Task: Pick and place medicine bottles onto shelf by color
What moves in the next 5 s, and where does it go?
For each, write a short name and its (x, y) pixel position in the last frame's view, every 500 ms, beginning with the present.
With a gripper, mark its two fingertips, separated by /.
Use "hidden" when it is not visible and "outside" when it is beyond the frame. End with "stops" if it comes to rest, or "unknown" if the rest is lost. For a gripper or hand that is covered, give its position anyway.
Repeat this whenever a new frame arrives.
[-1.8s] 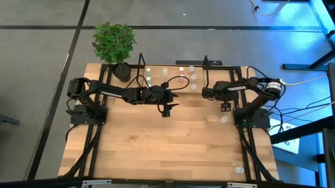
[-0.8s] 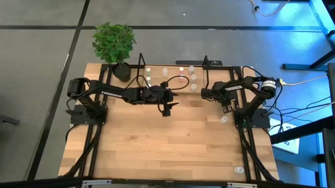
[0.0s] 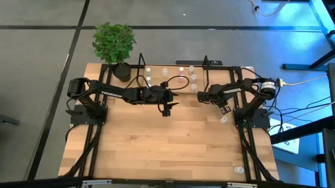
robot's right gripper: (222, 99)/(223, 102) (219, 102)/(221, 105) (212, 107)/(214, 109) (212, 117)/(215, 120) (200, 124)/(203, 126) (192, 125)/(195, 125) (192, 126)/(195, 126) (192, 128)/(195, 128) (191, 129)/(194, 128) (191, 130)/(193, 126) (189, 127)/(191, 124)

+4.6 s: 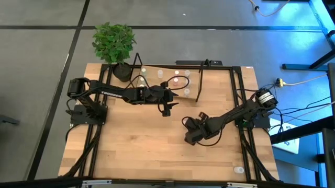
pink bottle with white cap: hidden hidden hidden (180, 116) (178, 116) (177, 116) (175, 116) (174, 116) (174, 117) (173, 115) (171, 109)
robot's left gripper: (178, 96)/(179, 103) (178, 96)/(179, 103) (176, 109)/(175, 116) (175, 113)/(174, 120) (174, 109)/(173, 116) (174, 114)/(173, 120) (174, 114)/(172, 120) (173, 115)/(173, 119) (173, 116)/(173, 119) (173, 115)/(173, 117) (171, 112)/(171, 115)
robot's right gripper: (190, 129)/(192, 125) (189, 126)/(191, 123) (185, 120)/(187, 116) (180, 120)/(181, 116) (180, 120)/(181, 116) (179, 120)/(181, 116) (178, 120)/(179, 117) (177, 120)/(179, 117) (177, 121)/(179, 117) (177, 122)/(179, 116) (179, 120)/(181, 114)

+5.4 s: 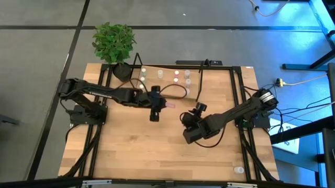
pink bottle with white cap: (169, 105) (163, 96) hidden hidden hidden hidden hidden hidden hidden hidden hidden
robot's left gripper: (166, 103)/(166, 106) (159, 92)/(159, 95) (165, 90)/(164, 93) (166, 92)/(164, 94) (166, 92)/(165, 94) (167, 92)/(165, 94) (166, 87)/(165, 90) (169, 87)/(167, 90) (170, 89)/(168, 91) (174, 89)/(172, 90) (176, 89)/(173, 90)
robot's right gripper: (186, 117)/(189, 111) (192, 114)/(195, 108) (194, 107)/(198, 101) (195, 103)/(198, 97) (194, 103)/(198, 97) (193, 104)/(196, 97) stops

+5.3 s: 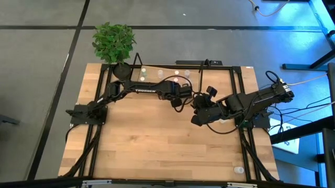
robot's left gripper: (176, 89)/(173, 90) (177, 89)/(172, 90) (178, 88)/(172, 90) (179, 87)/(171, 90) (178, 83)/(171, 87) (176, 81)/(169, 85) (173, 74)/(167, 80) (157, 71)/(155, 80) (147, 76)/(148, 85) (146, 93)/(147, 103) (140, 102)/(142, 112)
robot's right gripper: (191, 105)/(194, 99) (191, 105)/(194, 99) (191, 105)/(194, 99) (191, 105)/(194, 99) (191, 105)/(194, 99) (191, 105)/(194, 99) (190, 105)/(193, 99) (190, 105)/(193, 99) (190, 105)/(193, 99) (189, 108)/(192, 101) (202, 125)/(201, 118)

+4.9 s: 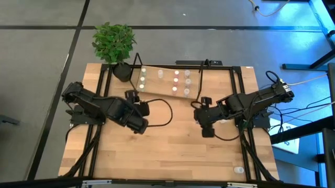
robot's right gripper: (196, 123)/(196, 115) (211, 123)/(213, 117) (212, 124)/(214, 115) (224, 120)/(227, 112) (224, 121)/(231, 116) (223, 121)/(230, 116) (222, 122)/(229, 116) (221, 122)/(228, 117) (220, 122)/(223, 119) (203, 123)/(206, 120) (178, 128)/(179, 122)

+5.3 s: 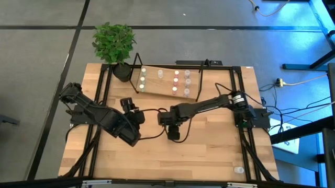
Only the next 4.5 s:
robot's left gripper: (138, 108)/(141, 118) (138, 110)/(140, 119) (138, 110)/(140, 119) (138, 114)/(140, 123) (148, 120)/(149, 129) (162, 119)/(163, 128) (165, 120)/(166, 129) (167, 119)/(167, 128) (169, 120)/(169, 129) (171, 121)/(171, 129)
robot's right gripper: (171, 129)/(172, 124) (174, 129)/(174, 123) (175, 130)/(174, 121) (179, 128)/(179, 118) (191, 117)/(192, 107) (195, 121)/(196, 110) (196, 124)/(196, 113) (192, 125)/(192, 114) stops

